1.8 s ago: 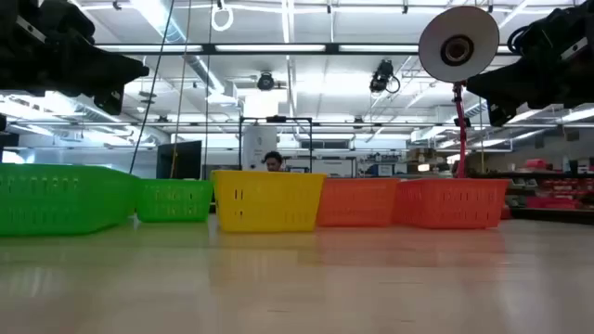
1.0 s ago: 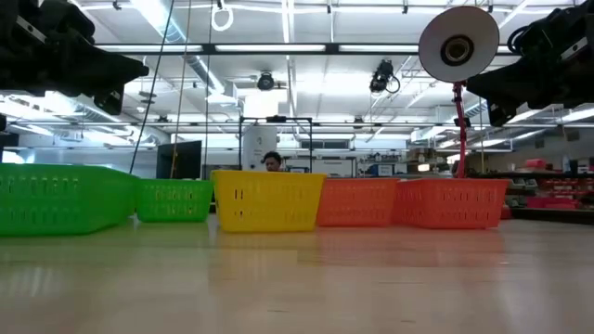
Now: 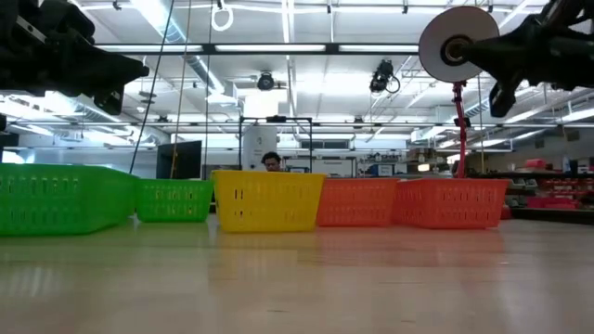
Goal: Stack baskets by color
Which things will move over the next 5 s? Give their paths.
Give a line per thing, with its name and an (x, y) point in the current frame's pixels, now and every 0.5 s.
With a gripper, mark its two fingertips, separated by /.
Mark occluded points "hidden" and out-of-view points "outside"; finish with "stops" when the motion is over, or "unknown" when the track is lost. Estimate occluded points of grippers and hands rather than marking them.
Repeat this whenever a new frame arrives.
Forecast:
red plastic basket: (450, 203) (450, 203) (450, 203) (450, 203) (455, 192) (516, 127) (585, 82) hidden hidden hidden hidden
robot's right gripper: (460, 47)/(458, 51) (453, 21)/(450, 25) (458, 90)/(453, 95) (484, 179)/(466, 176) (463, 211)/(460, 210) (530, 79)/(529, 79) outside outside outside outside outside

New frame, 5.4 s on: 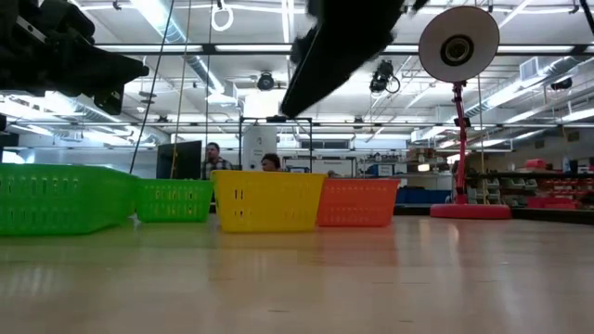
yellow plastic basket: (268, 200) (268, 200) (269, 200) (281, 40) (472, 65) (544, 166) (553, 193) (558, 200) (561, 204) stops
robot's right gripper: (296, 107)/(285, 119) (264, 197)/(260, 190) (260, 197)/(260, 197) outside outside outside outside outside outside outside/(14, 37) (4, 163)/(43, 157)

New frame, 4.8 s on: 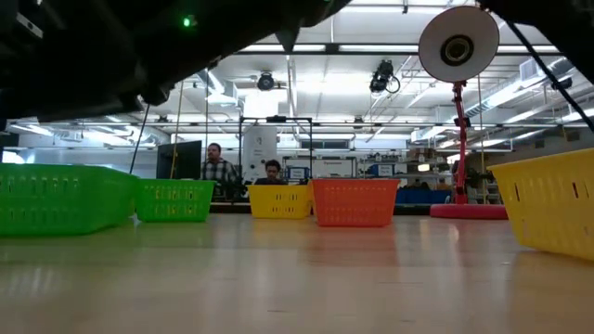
green plastic basket: (59, 199) (54, 180) (58, 111) (196, 68) (340, 71) (436, 159) (466, 193) (469, 198) stops
robot's right gripper: outside/(33, 118) (39, 202)/(59, 195) (48, 125)/(49, 125) (240, 47)/(240, 47) outside outside outside outside (407, 122)/(402, 128) (335, 171)/(336, 170) (349, 209)/(346, 205)

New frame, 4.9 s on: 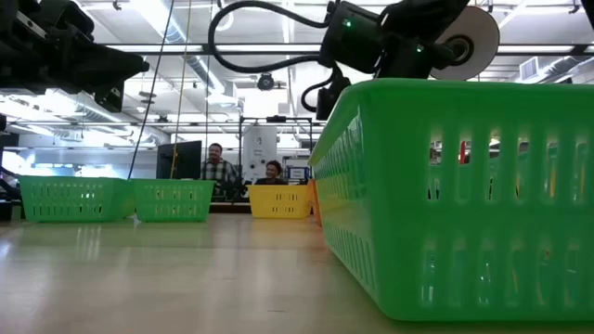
robot's right gripper: (349, 207)/(345, 202) (365, 140)/(365, 140) outside outside outside outside outside outside outside outside outside

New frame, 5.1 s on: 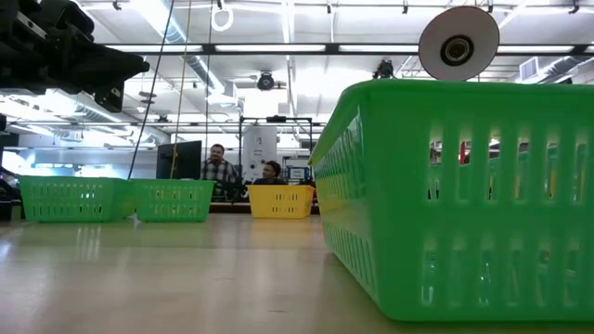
red plastic basket: (348, 201) (348, 201) (348, 201) (366, 169) (388, 129) (464, 66) (507, 33) (522, 37) (587, 65) hidden hidden
robot's right gripper: (592, 1)/(592, 1) (366, 146)/(361, 144) (367, 175)/(358, 172) (370, 200)/(366, 197) (385, 141)/(384, 140) (460, 25)/(459, 26) outside outside outside outside outside

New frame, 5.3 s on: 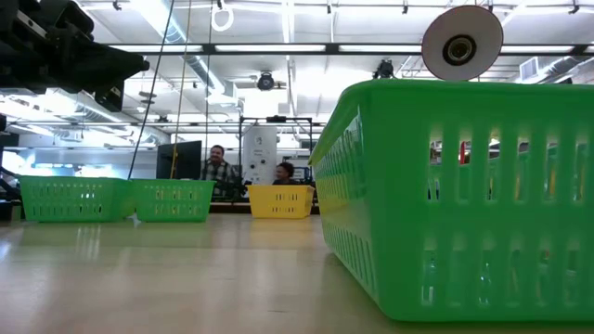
green plastic basket: (469, 198) (469, 198) (469, 198) (467, 198) (463, 198) (461, 198) stops
yellow plastic basket: (280, 201) (280, 201) (280, 201) (280, 201) (280, 201) (280, 201) (280, 201) (280, 201) (280, 201) (295, 159) (317, 95)
robot's right gripper: outside outside outside outside outside outside outside (280, 105)/(282, 106) (282, 181)/(286, 178) (282, 179)/(282, 179) outside

